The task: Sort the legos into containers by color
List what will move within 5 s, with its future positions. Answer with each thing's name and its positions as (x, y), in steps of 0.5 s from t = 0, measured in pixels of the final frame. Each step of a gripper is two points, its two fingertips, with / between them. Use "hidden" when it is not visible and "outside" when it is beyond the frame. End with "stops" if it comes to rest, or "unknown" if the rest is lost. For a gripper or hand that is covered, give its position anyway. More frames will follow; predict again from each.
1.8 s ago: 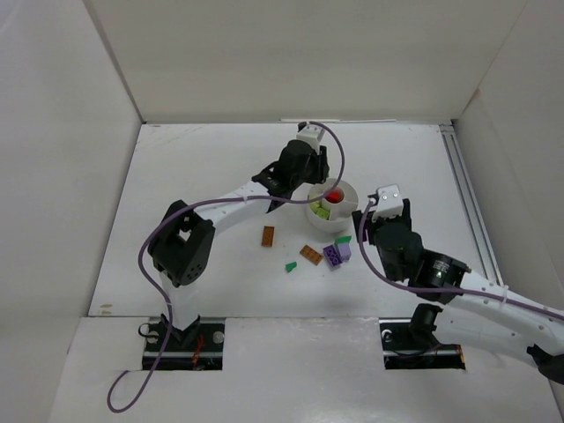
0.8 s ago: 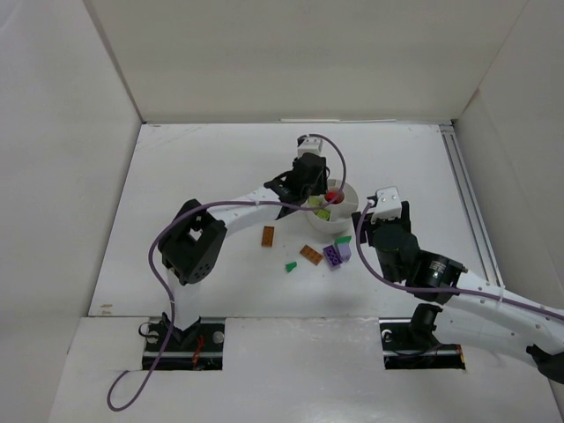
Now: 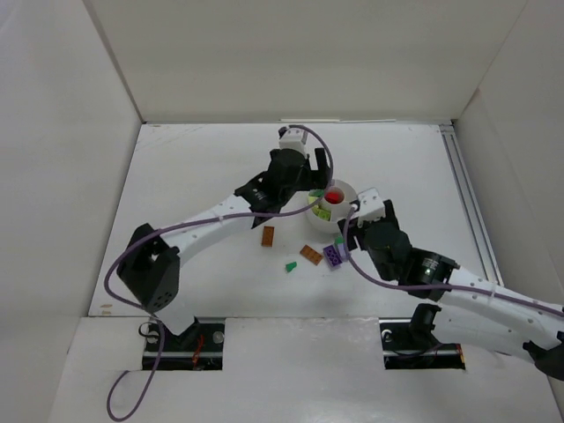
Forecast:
small green lego: (291, 266) (291, 266) hidden hidden hidden hidden hidden hidden hidden (321, 191) (321, 191)
robot's left gripper: (300, 169)/(329, 169) (224, 211)/(253, 198) (204, 237)/(228, 219) (205, 240)/(230, 221) (203, 240)/(228, 221) (203, 237)/(228, 218) (212, 214)/(240, 197) (215, 213)/(243, 199) (221, 215)/(249, 202) (230, 212)/(258, 201) (232, 221)/(259, 210)
robot's right gripper: (347, 222)/(373, 210) (298, 260)/(306, 237) (287, 270)/(289, 249) (286, 270)/(289, 252) (289, 262)/(290, 255) (290, 216)/(292, 212) (309, 177)/(313, 173) (314, 185)/(319, 180) (321, 178)/(337, 167) (345, 232)/(372, 225) (337, 244)/(361, 238)

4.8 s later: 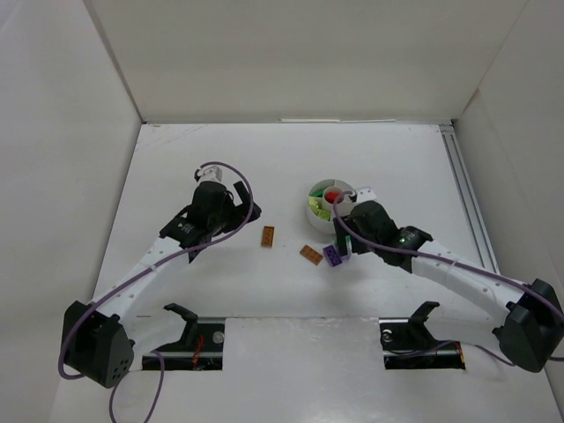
curved green lego: (343, 240) (343, 240) hidden hidden hidden (326, 228) (313, 239) (306, 239) (308, 236) (293, 206) (301, 175)
lavender lego brick: (345, 253) (345, 253) hidden hidden hidden (334, 238) (323, 247) (319, 249) (320, 247) (332, 236) (365, 210)
small lavender lego piece: (343, 247) hidden hidden hidden hidden (330, 234) (319, 244) (314, 246) (315, 243) (328, 232) (363, 208)
robot's left gripper: (231, 220)/(259, 209) (235, 226)/(262, 215) (238, 232)/(266, 222) (238, 232)/(266, 222) (238, 232)/(266, 222) (247, 230)/(274, 223) (284, 227)/(298, 232) (300, 244)/(312, 249) (305, 244)/(310, 245) (286, 213)/(292, 213) (296, 183)/(304, 183)
robot's right gripper: (338, 243)/(364, 236) (340, 244)/(361, 239) (339, 250)/(356, 247) (342, 250)/(353, 249) (342, 253)/(354, 251) (334, 244)/(343, 239) (316, 263)/(319, 252) (314, 257)/(317, 246) (314, 254)/(318, 243) (324, 246)/(330, 237) (367, 213)/(378, 210)

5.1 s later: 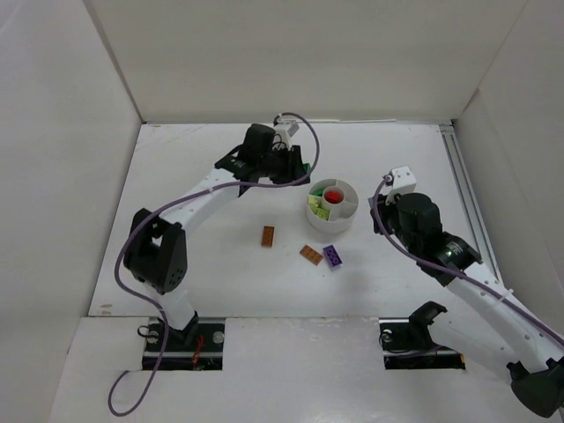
curved green lego: (306, 169) (312, 178) (319, 187) (322, 189) stops
robot's left gripper: (301, 179)/(309, 180) (316, 179)/(323, 182) (316, 186)/(323, 189) (314, 186)/(326, 190) (306, 160)/(326, 167) (282, 160)/(306, 165) (282, 161)/(305, 166) (280, 164)/(304, 168) (279, 164)/(303, 168) (277, 166)/(301, 170) (275, 168)/(299, 172)
robot's right gripper: (372, 210)/(383, 207) (383, 208)/(394, 206) (382, 209)/(393, 207) (381, 209)/(392, 207) (364, 203)/(374, 199) (355, 204)/(365, 200) (352, 210)/(361, 206) (351, 209)/(360, 205) (351, 210)/(360, 206) (349, 211)/(358, 207) (343, 217)/(355, 210)

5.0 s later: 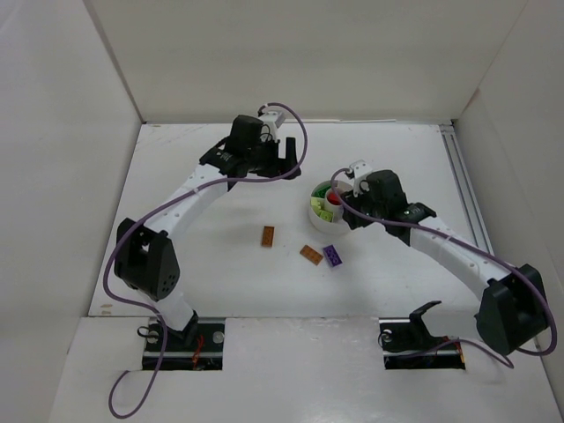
small lavender lego piece: hidden hidden (335, 214) (332, 221) (332, 219) (330, 217) (331, 219) (332, 222) (324, 208) (304, 176) (302, 173)
robot's left gripper: (275, 168)/(300, 172) (276, 167)/(300, 172) (298, 183)/(315, 196) (315, 194)/(323, 217) (333, 213)/(335, 228) (333, 217)/(334, 229) (333, 208)/(334, 230) (333, 214)/(334, 228) (330, 214)/(331, 223) (299, 168)/(304, 175) (303, 171)/(307, 177)
robot's right gripper: (343, 217)/(355, 210) (346, 214)/(354, 209) (334, 223)/(338, 213) (332, 231)/(334, 221) (330, 224)/(332, 214) (330, 225)/(332, 215) (333, 230)/(335, 220) (332, 232)/(334, 221) (331, 229)/(332, 219) (329, 231)/(332, 223) (339, 215)/(346, 209)

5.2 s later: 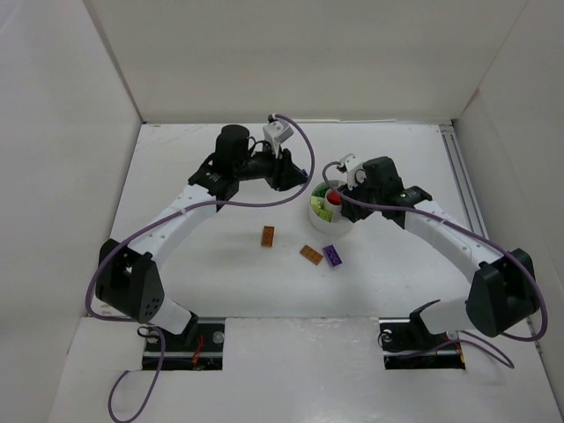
white round divided container: (335, 207) (332, 205) (333, 205) (333, 205) (330, 205) (327, 205) (324, 205) stops
lavender lego brick: hidden hidden (345, 215) (345, 215) (339, 216) (333, 217) (330, 216) (328, 215) (328, 215) hidden (328, 215)
small lavender lego piece: (303, 174) (307, 178) (335, 185) hidden hidden hidden hidden hidden (321, 216) stops
robot's left gripper: (302, 172)/(307, 177) (304, 176)/(309, 181) (330, 182)/(336, 188) (347, 196)/(355, 200) (342, 199)/(351, 201) (334, 199)/(345, 201) (328, 200)/(346, 204) (303, 188)/(335, 193) (246, 206)/(277, 199) (244, 212)/(275, 205) (243, 212)/(274, 205)
robot's right gripper: (342, 212)/(349, 207) (339, 211)/(351, 203) (369, 191)/(400, 188) (404, 199)/(437, 205) (401, 202)/(434, 207) (400, 203)/(432, 209) (397, 204)/(430, 208) (366, 215)/(395, 208) (325, 255)/(347, 242) (329, 259)/(337, 255) (337, 234)/(345, 231)

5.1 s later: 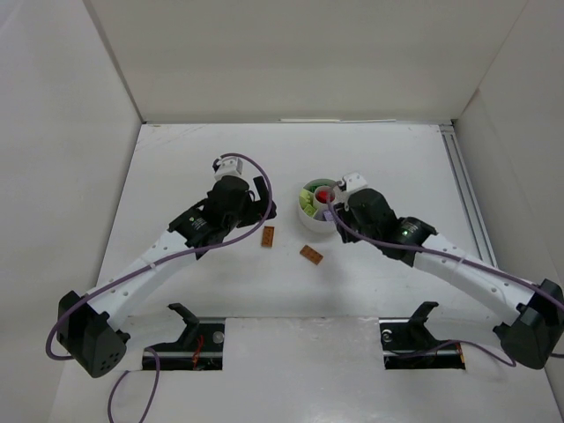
dark purple lego brick: hidden hidden (339, 199) (334, 201) (330, 210) stops
brown lego plate: (311, 255) (311, 255) (311, 255) (311, 255) (311, 255) (311, 255) (311, 255) (311, 255) hidden hidden (336, 183)
robot's left gripper: (243, 212)/(274, 205) (241, 208)/(273, 203) (242, 205)/(274, 200) (243, 204)/(274, 199) (242, 201)/(274, 197) (242, 201)/(275, 197) (247, 213)/(278, 209) (239, 242)/(268, 234) (234, 243)/(262, 233) (234, 242)/(262, 232) (239, 235)/(267, 228)
robot's right gripper: (339, 226)/(348, 222) (342, 201)/(350, 196) (338, 206)/(346, 201) (332, 206)/(340, 200) (328, 214)/(343, 204) (327, 214)/(345, 202) (323, 222)/(342, 205) (307, 268)/(319, 249) (305, 261)/(316, 248) (302, 247)/(308, 240) (337, 185)/(344, 180)

